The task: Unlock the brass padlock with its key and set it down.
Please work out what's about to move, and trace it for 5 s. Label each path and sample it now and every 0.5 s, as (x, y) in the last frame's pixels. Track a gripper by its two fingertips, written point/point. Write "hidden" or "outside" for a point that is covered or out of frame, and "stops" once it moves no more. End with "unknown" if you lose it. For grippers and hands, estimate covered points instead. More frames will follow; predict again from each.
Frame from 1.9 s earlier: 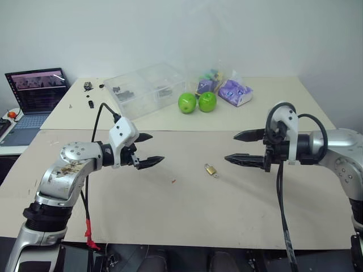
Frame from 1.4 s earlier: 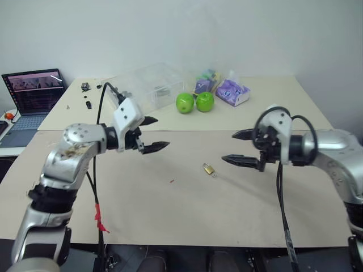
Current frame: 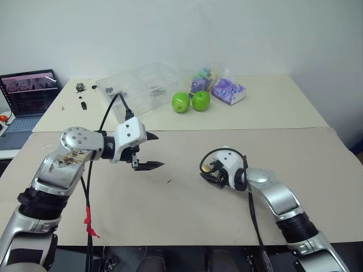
brass padlock: (207, 169) (195, 166) (167, 179) (166, 183) (166, 182) (166, 182) (166, 182) (166, 183) (168, 180) (172, 167) (184, 164)
small silver key: (213, 175) (202, 170) (175, 179) (174, 183) (174, 183) (174, 183) (175, 183) (174, 183) (176, 180) (179, 167) (191, 163)
left gripper: (159, 138)/(164, 164) (154, 141)/(160, 166) (141, 142)/(150, 167) (136, 146)/(146, 170) (138, 151)/(147, 173) (152, 160)/(156, 182) (166, 169)/(166, 190) (171, 176)/(170, 196) (172, 177)/(172, 183) (175, 164)/(176, 171) (187, 160)/(188, 168)
right gripper: (210, 164)/(200, 173) (198, 163)/(192, 170) (169, 175)/(167, 183) (176, 174)/(175, 184) (208, 154)/(205, 167) (215, 151)/(211, 163) (222, 149)/(217, 160) (224, 147)/(219, 157) (225, 141)/(219, 154) (220, 140)/(213, 162) (217, 147)/(212, 164)

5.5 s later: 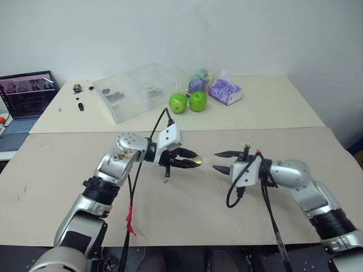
brass padlock: (196, 160) (201, 153) (202, 151) (203, 151) (205, 151) (206, 149) (206, 148) (205, 146) (217, 135) (212, 139) (202, 146)
small silver key: (204, 159) (209, 153) (210, 151) (211, 150) (213, 150) (214, 149) (214, 147) (214, 146) (224, 134) (219, 137) (210, 145)
left gripper: (199, 156)/(200, 165) (203, 149)/(206, 158) (204, 148)/(206, 156) (205, 148)/(208, 156) (207, 147)/(210, 155) (207, 146)/(210, 154) (208, 144)/(210, 153) (208, 142)/(210, 151) (218, 132)/(222, 140) (212, 137)/(217, 144) (202, 144)/(207, 151)
right gripper: (214, 154)/(212, 166) (213, 148)/(211, 160) (214, 147)/(213, 153) (214, 146)/(213, 151) (214, 143)/(212, 152) (214, 143)/(212, 151) (213, 143)/(213, 149) (213, 144)/(213, 147) (220, 130)/(217, 143) (221, 134)/(218, 152) (218, 143)/(216, 159)

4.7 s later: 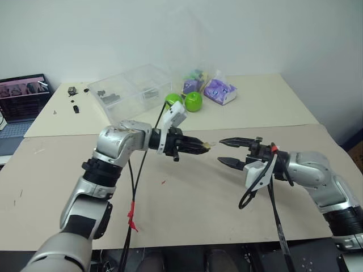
brass padlock: (205, 146) (204, 148) (207, 152) (210, 155) (211, 156) stops
small silver key: (213, 144) (212, 147) (215, 151) (218, 155) (219, 156) (221, 156) stops
left gripper: (205, 143)/(209, 150) (204, 145)/(208, 152) (208, 149)/(212, 156) (211, 152)/(214, 160) (211, 153)/(215, 161) (213, 154)/(217, 162) stops
right gripper: (219, 141)/(217, 159) (216, 144)/(214, 160) (210, 146)/(209, 162) (206, 149)/(206, 162) (205, 147)/(206, 163) (206, 146)/(208, 164) (209, 146)/(210, 163) (214, 147)/(214, 162) (215, 147)/(214, 162) (213, 147)/(213, 163) (212, 149)/(213, 163)

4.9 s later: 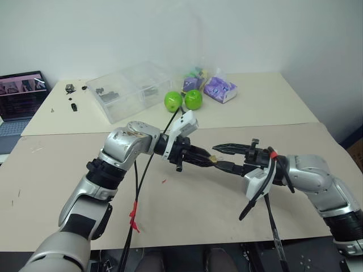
brass padlock: (211, 159) (212, 158) (212, 158) (208, 156) (208, 155) (220, 152) (219, 150) (218, 148) (218, 144) (218, 141) (217, 139)
small silver key: (220, 159) (220, 158) (220, 159) (218, 157) (220, 156) (232, 153) (231, 151) (230, 148) (230, 144) (230, 140) (228, 137)
left gripper: (212, 156)/(215, 164) (212, 155)/(215, 163) (212, 155)/(215, 164) (209, 153)/(216, 167) (205, 154)/(209, 174) (188, 125)/(192, 131) (201, 137)/(204, 141) (209, 146)/(210, 148) stops
right gripper: (212, 148)/(213, 164) (212, 154)/(214, 162) (212, 154)/(214, 163) (210, 153)/(212, 161) (213, 151)/(213, 159) (224, 148)/(224, 156) (223, 146)/(223, 154) (222, 144)/(222, 152) (222, 140)/(221, 148) (222, 136)/(221, 144) (221, 133)/(220, 142)

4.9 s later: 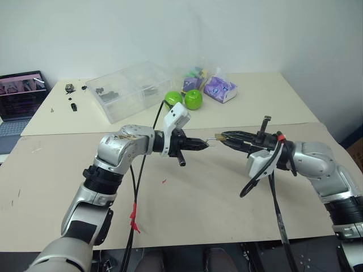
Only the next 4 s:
brass padlock: (217, 139) (215, 139) (214, 140) (208, 142) (190, 151) (184, 167) (188, 169) (186, 169) (190, 169)
small silver key: (229, 137) (226, 138) (225, 140) (220, 142) (201, 151) (194, 165) (195, 165) (191, 164) (196, 164)
left gripper: (208, 144)/(209, 146) (207, 143)/(209, 144) (200, 142)/(202, 143) (169, 138)/(172, 143) (148, 134)/(158, 153) (147, 133)/(155, 156) (152, 131)/(159, 155) (159, 145)/(164, 170) (152, 142)/(160, 165)
right gripper: (221, 133)/(221, 142) (218, 133)/(218, 142) (218, 135)/(217, 143) (212, 138)/(212, 146) (193, 147)/(193, 154) (187, 163)/(188, 169) (197, 152)/(200, 169) (228, 164)/(227, 184) (230, 156)/(223, 175)

